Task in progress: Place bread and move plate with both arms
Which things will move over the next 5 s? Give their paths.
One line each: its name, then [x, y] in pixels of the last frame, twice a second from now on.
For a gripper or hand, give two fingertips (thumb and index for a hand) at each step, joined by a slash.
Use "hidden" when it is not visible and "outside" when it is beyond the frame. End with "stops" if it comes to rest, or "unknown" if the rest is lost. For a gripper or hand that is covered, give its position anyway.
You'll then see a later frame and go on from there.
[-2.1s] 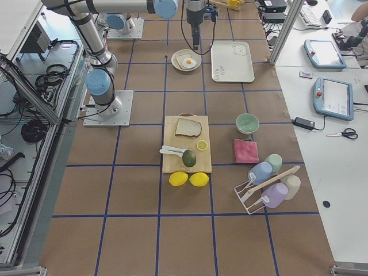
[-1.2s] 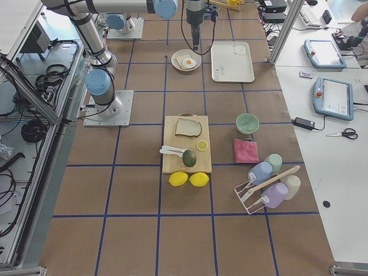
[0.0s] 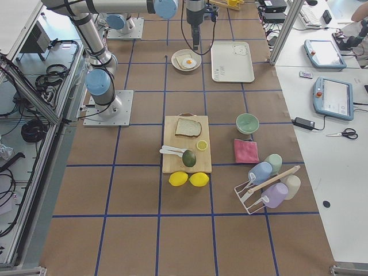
robot's right gripper: [195, 38]/[196, 50] [195, 38]/[196, 50] [195, 38]/[196, 50] [194, 38]/[195, 50] [194, 39]/[196, 50] [196, 44]/[197, 55] [203, 63]/[201, 75] [208, 81]/[206, 93] [202, 97]/[200, 105] [202, 107]/[199, 114] [201, 116]/[199, 122]

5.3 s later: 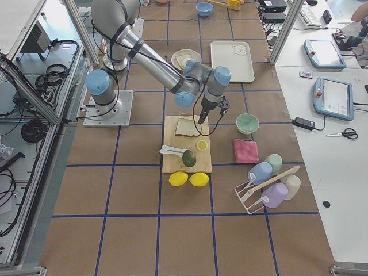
plain bread slice: [188, 128] [188, 128] [188, 128] [188, 128] [189, 129] [189, 127] [190, 124] [191, 114] [193, 93] [191, 76] [189, 59]
robot's right gripper: [201, 117]/[199, 124] [202, 119]/[199, 125] [201, 120]/[199, 125] [201, 120]/[198, 126] [199, 123]/[199, 125] [197, 123]/[197, 124] [197, 118]/[197, 118] [200, 106]/[200, 106] [202, 80]/[202, 81] [199, 55]/[198, 55] [197, 44]/[197, 44]

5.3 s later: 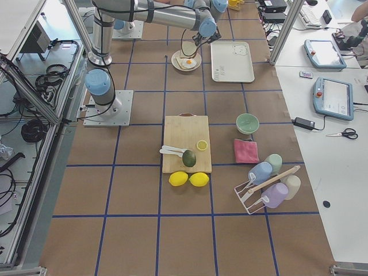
plain bread slice: [189, 49] [187, 51] [187, 53] [187, 55] [188, 57] [191, 59] stops
human hand: outside outside outside outside outside [347, 15]/[343, 13] [340, 18]/[337, 15] [336, 20]/[333, 16] outside outside outside
robot's left gripper: outside outside outside outside outside outside outside outside outside outside/[199, 3] [195, 18]/[199, 25]
robot's right gripper: [196, 44]/[196, 44] [194, 47]/[193, 47] [194, 49]/[194, 49] [195, 53]/[195, 53] [196, 54]/[196, 54] [197, 53]/[195, 54] [200, 54]/[197, 55] [207, 51]/[201, 57] [204, 46]/[202, 56] [199, 42]/[201, 52] [197, 44]/[197, 54]

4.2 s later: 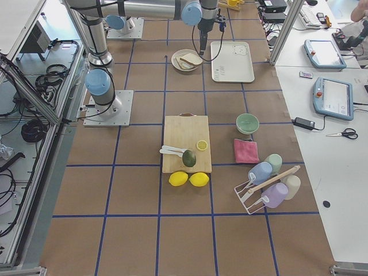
plain bread slice: [191, 59] [191, 59] [191, 59] [191, 59] [191, 59] [191, 59] [191, 58] [191, 58] [193, 57] [196, 55] [203, 50]
round cream plate with egg toast: [186, 60] [186, 60] [186, 60] [186, 60] [186, 60] [186, 60] [187, 59] [187, 59] [189, 57] [192, 55] [198, 51]
robot's left gripper: outside [197, 3]/[200, 10] [193, 22]/[198, 30] [188, 32]/[191, 40] [183, 43]/[186, 50] [181, 48]/[183, 54] [181, 52]/[181, 54] [182, 52]/[182, 52] [184, 50]/[184, 50] [188, 48]/[188, 48] [193, 46]/[193, 46]

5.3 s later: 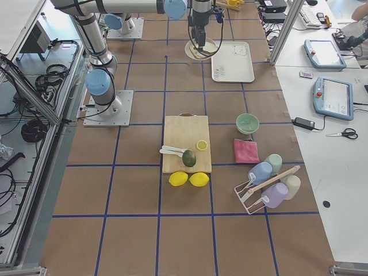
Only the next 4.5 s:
plain bread slice: [206, 48] [218, 48] [231, 49] [236, 51] [235, 55] stops
round cream plate with egg toast: [201, 49] [213, 50] [226, 50] [231, 53] [230, 56] stops
robot's left gripper: [197, 45]/[197, 45] [211, 41]/[211, 41] [223, 43]/[223, 43] [224, 49]/[224, 49] [223, 51]/[224, 52] [223, 42]/[227, 45] [214, 23]/[219, 27] [199, 1]/[202, 6] outside outside

